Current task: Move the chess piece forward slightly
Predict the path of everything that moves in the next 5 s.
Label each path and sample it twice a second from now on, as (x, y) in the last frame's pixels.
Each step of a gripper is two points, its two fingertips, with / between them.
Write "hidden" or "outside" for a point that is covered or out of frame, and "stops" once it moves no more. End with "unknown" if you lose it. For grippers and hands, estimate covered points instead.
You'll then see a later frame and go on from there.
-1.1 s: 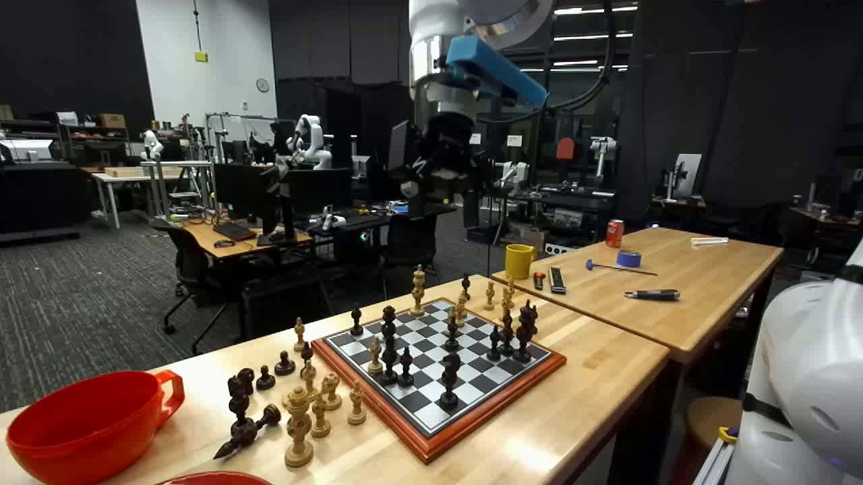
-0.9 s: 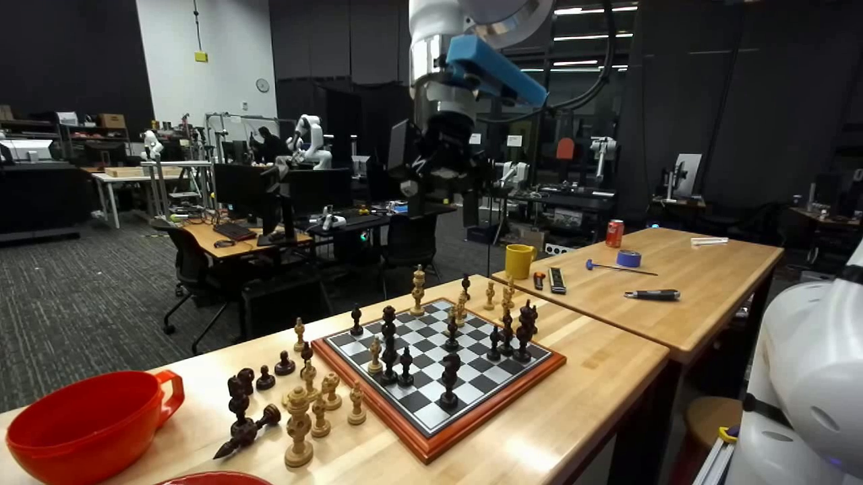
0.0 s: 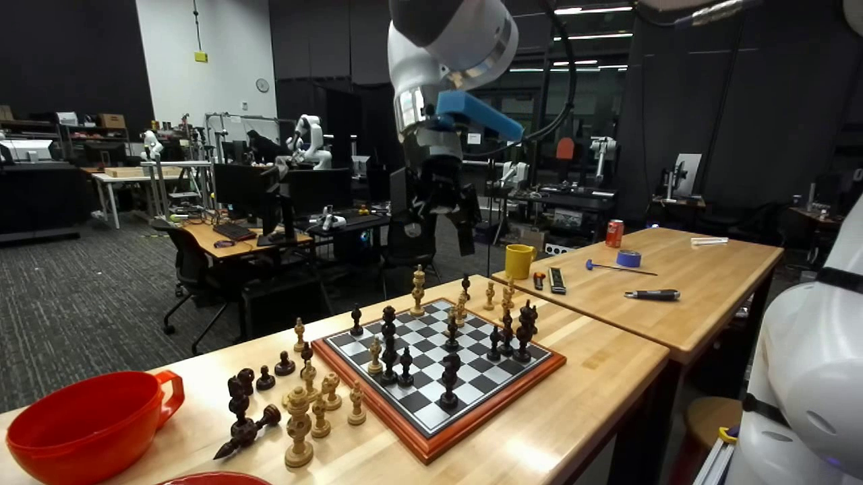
gripper: (467, 258)/(425, 258) (457, 292)/(422, 299) (451, 295)/(416, 302) (420, 309)/(385, 317) (425, 320)/(392, 332) (429, 326)/(399, 342) (428, 335)/(403, 359) (426, 341)/(404, 368) (423, 345)/(401, 373) (416, 343)/(393, 370) (410, 347)/(391, 370)

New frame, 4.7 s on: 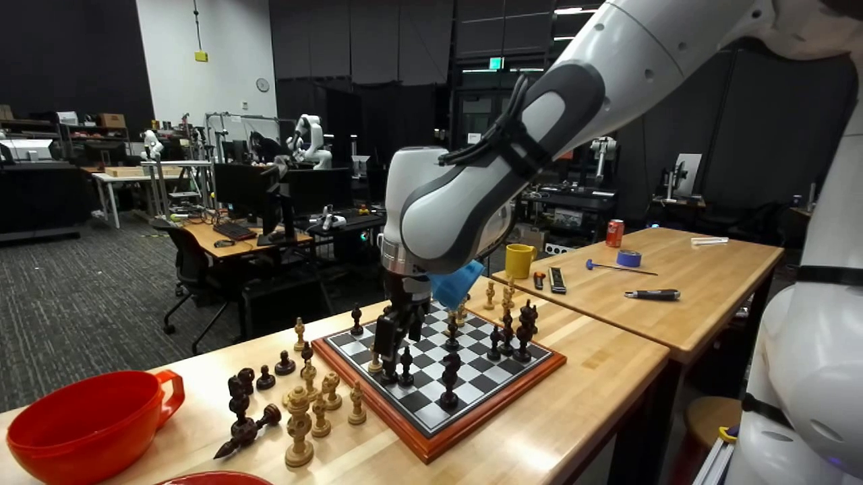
black chess pawn: (406, 368) (406, 368) (408, 368) (410, 369) (414, 374) (418, 380) (421, 386) stops
gripper: (413, 341)/(391, 369) (407, 355)/(395, 370) (405, 359)/(399, 366) (408, 359)/(401, 367) (413, 356)/(407, 363) (418, 367)/(413, 375) (418, 374)/(412, 383) (419, 371)/(410, 386) (425, 351)/(404, 378) (461, 318)/(436, 341) (478, 278)/(446, 289)

